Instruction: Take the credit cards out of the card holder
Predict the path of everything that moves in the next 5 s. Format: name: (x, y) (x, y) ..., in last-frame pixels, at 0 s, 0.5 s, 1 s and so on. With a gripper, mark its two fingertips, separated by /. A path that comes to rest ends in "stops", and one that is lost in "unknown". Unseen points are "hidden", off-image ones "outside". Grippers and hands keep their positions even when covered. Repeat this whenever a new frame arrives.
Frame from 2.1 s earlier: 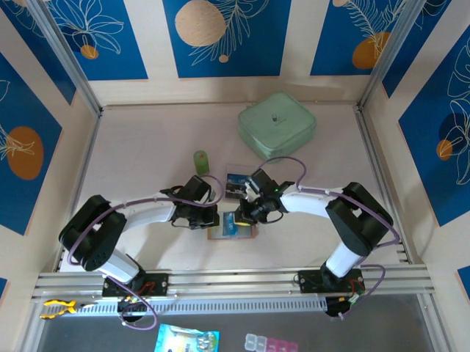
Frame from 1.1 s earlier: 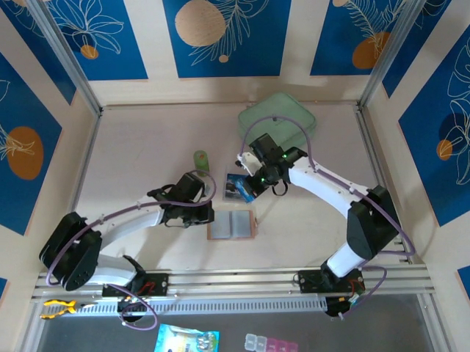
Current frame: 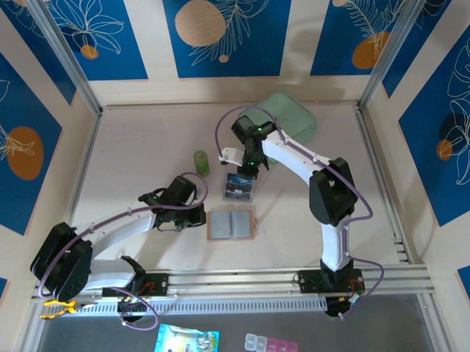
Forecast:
robot's left gripper: (207, 214)/(207, 214) (210, 215)/(210, 215) (212, 219)/(212, 219) (211, 223)/(211, 223) (211, 223)/(211, 223) (211, 223)/(211, 223) (209, 224)/(209, 224) (212, 218)/(212, 218) (219, 218)/(223, 217) (222, 218)/(227, 216) (225, 216)/(231, 215)
robot's right gripper: (252, 169)/(253, 166) (251, 167)/(252, 164) (239, 195)/(240, 194) (231, 208)/(237, 209) (226, 214)/(232, 214) (228, 216)/(233, 216) (230, 216)/(236, 217) stops

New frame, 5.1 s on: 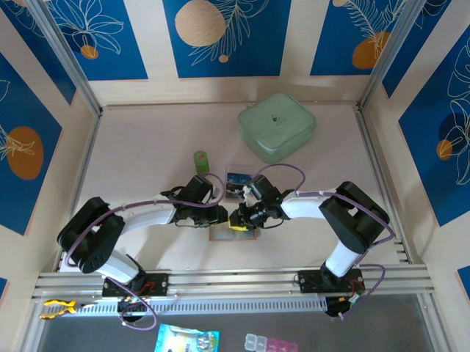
robot's left gripper: (225, 217)/(231, 215) (222, 217)/(229, 215) (221, 217)/(229, 215) (227, 215)/(233, 213) (240, 217)/(245, 215) (249, 217)/(256, 216) (246, 213)/(254, 212) (232, 212)/(239, 211) (219, 215)/(221, 214) (217, 220)/(217, 220) (217, 220)/(217, 220)
robot's right gripper: (234, 217)/(238, 218) (236, 219)/(239, 219) (237, 219)/(239, 219) (237, 213)/(241, 215) (251, 199)/(257, 201) (262, 202)/(268, 205) (261, 204)/(266, 206) (253, 207)/(258, 209) (237, 207)/(242, 209) (233, 212)/(238, 213) (231, 213)/(235, 214)

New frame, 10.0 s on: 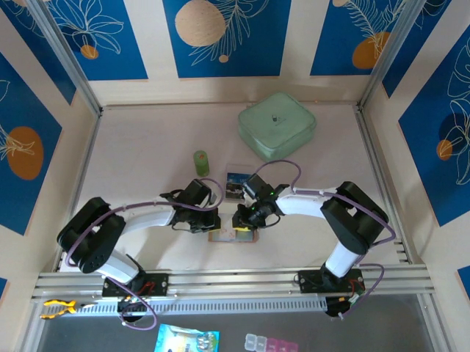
white patterned credit card: (228, 227) (227, 227) (234, 227) (239, 227) (239, 219) (238, 205) (242, 190) (241, 168) (244, 163) (245, 165) (244, 168)
robot's left gripper: (223, 223)/(223, 223) (223, 223)/(223, 223) (222, 224)/(222, 224) (221, 224)/(221, 224) (218, 221)/(218, 221) (213, 218)/(214, 218) (212, 217)/(213, 217) (210, 217)/(212, 216) (210, 217)/(211, 216) stops
robot's right gripper: (239, 218)/(243, 219) (236, 218)/(238, 219) (241, 216)/(242, 217) (248, 217)/(249, 217) (249, 208)/(249, 208) (248, 194)/(248, 193) (253, 180)/(254, 180) (252, 157)/(252, 157) (254, 154)/(255, 154) (255, 158)/(255, 158) (255, 163)/(256, 160)

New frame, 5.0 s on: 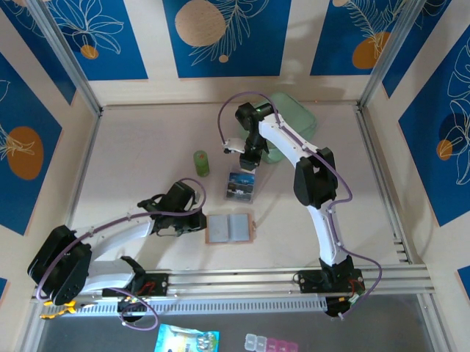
robot's left gripper: (207, 219)/(208, 219) (210, 219)/(211, 219) (213, 218)/(213, 218) (214, 216)/(215, 216) (213, 219)/(213, 219) (212, 221)/(212, 221) (211, 222)/(211, 222) (211, 222)/(211, 222) (211, 219)/(211, 218) (217, 215)/(220, 214) (217, 217)/(222, 215)
robot's right gripper: (255, 163)/(256, 160) (258, 156)/(259, 152) (257, 166)/(260, 164) (244, 194)/(246, 194) (230, 211)/(232, 211) (227, 217)/(227, 217) (222, 217)/(229, 218) (227, 217)/(234, 217) (230, 217)/(236, 217) stops

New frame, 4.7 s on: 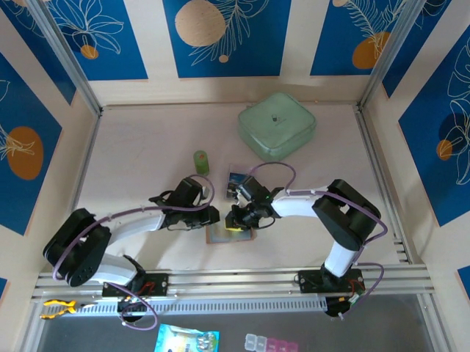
robot's left gripper: (218, 215)/(222, 214) (216, 217)/(222, 215) (219, 218)/(224, 216) (225, 217)/(230, 215) (234, 217)/(241, 214) (244, 217)/(253, 214) (243, 221)/(252, 218) (237, 219)/(248, 216) (218, 211)/(230, 209) (205, 220)/(212, 218) (211, 220)/(213, 219)
robot's right gripper: (231, 218)/(235, 219) (231, 218)/(234, 219) (229, 217)/(234, 218) (242, 205)/(250, 206) (254, 210)/(267, 211) (268, 220)/(270, 220) (262, 220)/(263, 220) (259, 220)/(260, 220) (261, 219)/(267, 220) (247, 208)/(254, 209) (229, 215)/(233, 215)

